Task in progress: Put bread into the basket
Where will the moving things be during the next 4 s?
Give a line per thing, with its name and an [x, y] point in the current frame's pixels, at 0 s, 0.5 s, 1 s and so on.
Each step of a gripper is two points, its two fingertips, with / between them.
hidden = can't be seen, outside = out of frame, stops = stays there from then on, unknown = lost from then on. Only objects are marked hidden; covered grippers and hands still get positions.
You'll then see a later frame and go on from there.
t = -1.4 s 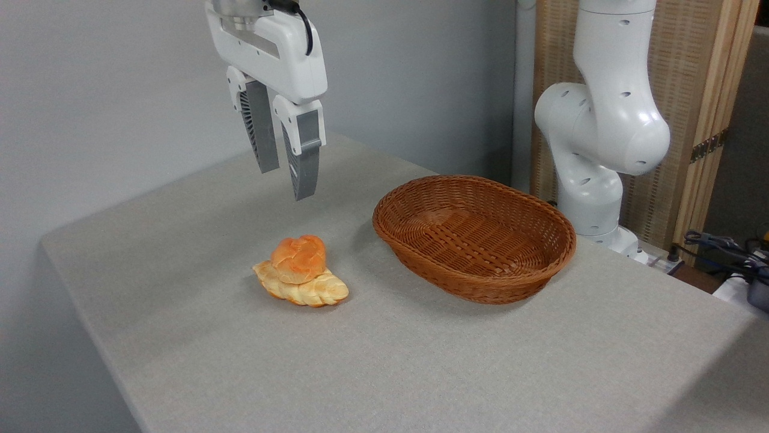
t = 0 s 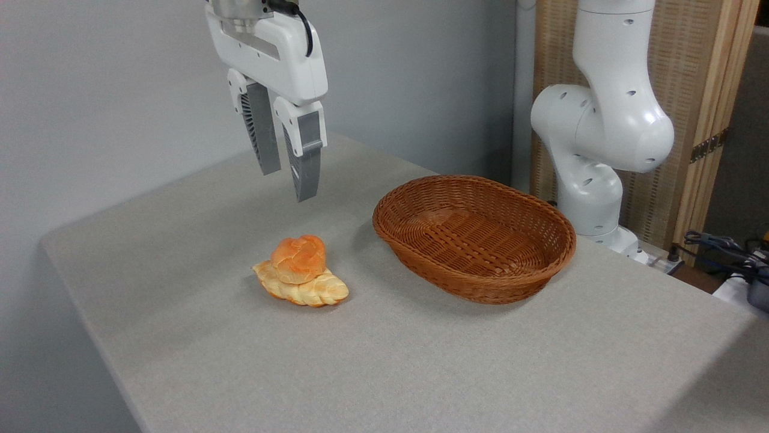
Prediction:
round orange bread roll: [299, 259] [299, 259] [299, 259] [299, 257] [297, 253] [299, 236] [349, 197] [421, 225] [506, 231]
robot gripper: [306, 198]/[272, 172] [311, 235]/[282, 207] [310, 261]/[285, 230] [305, 268]/[283, 238] [304, 273]/[289, 247] [302, 252]/[292, 233] [353, 210]/[341, 194] [413, 221]/[398, 204] [395, 220]/[379, 201]

